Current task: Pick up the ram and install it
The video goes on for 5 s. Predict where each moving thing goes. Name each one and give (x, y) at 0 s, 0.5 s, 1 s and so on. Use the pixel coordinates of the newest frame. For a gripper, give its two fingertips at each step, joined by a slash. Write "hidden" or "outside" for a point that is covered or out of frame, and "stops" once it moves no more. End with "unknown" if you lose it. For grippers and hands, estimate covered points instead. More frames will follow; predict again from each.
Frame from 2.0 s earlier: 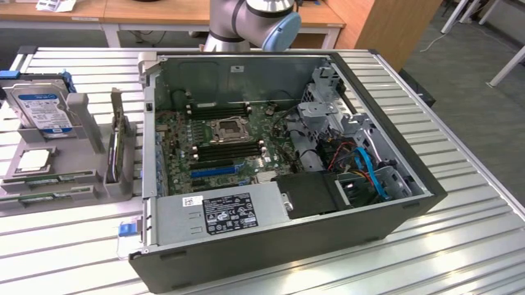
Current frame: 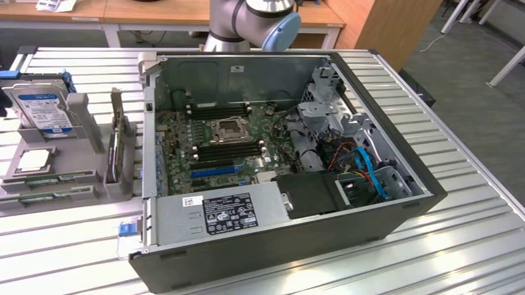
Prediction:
black robot gripper: (1, 116)/(7, 107) (2, 117)/(8, 108) (2, 119)/(9, 109) (5, 123)/(12, 113) (8, 128)/(15, 118) (9, 130)/(16, 121) (11, 133)/(18, 123) (13, 135)/(19, 126) (14, 137)/(21, 128) (16, 140)/(22, 130) (17, 142)/(23, 132)

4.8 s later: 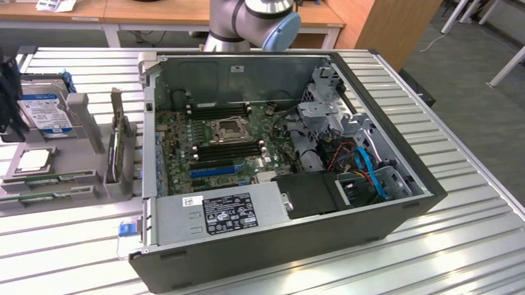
black robot gripper: (16, 141)/(23, 131) (18, 143)/(24, 133) (19, 146)/(26, 136) (21, 148)/(27, 138) (22, 149)/(28, 140) (23, 151)/(29, 141) (24, 153)/(30, 143) (25, 154)/(31, 144) (26, 155)/(32, 145) stops

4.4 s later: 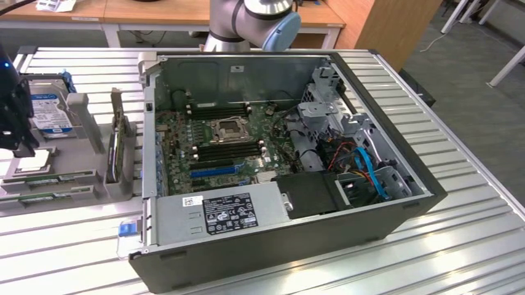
black robot gripper: (26, 157)/(33, 147) (27, 158)/(33, 148) (29, 159)/(34, 150) (30, 161)/(35, 151) (30, 162)/(36, 152) (31, 164)/(37, 154) (32, 166)/(38, 156) (34, 168)/(39, 159) (35, 170)/(41, 161) stops

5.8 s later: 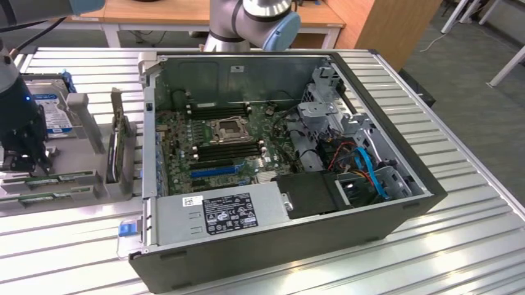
black robot gripper: (39, 175)/(45, 166) (39, 178)/(45, 168) (39, 180)/(44, 170) (38, 183)/(44, 172) (38, 185)/(43, 174) (38, 186)/(43, 174) (38, 187)/(44, 174) stops

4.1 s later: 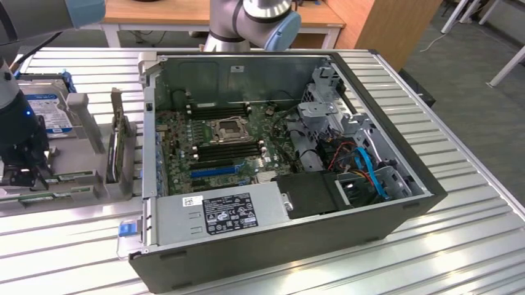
black robot gripper: (39, 189)/(45, 177) (39, 190)/(45, 178) (40, 190)/(46, 178) (42, 191)/(48, 179) (46, 190)/(51, 178) (49, 190)/(55, 177) (52, 190)/(57, 177) (53, 191)/(58, 179) (53, 192)/(58, 180) stops

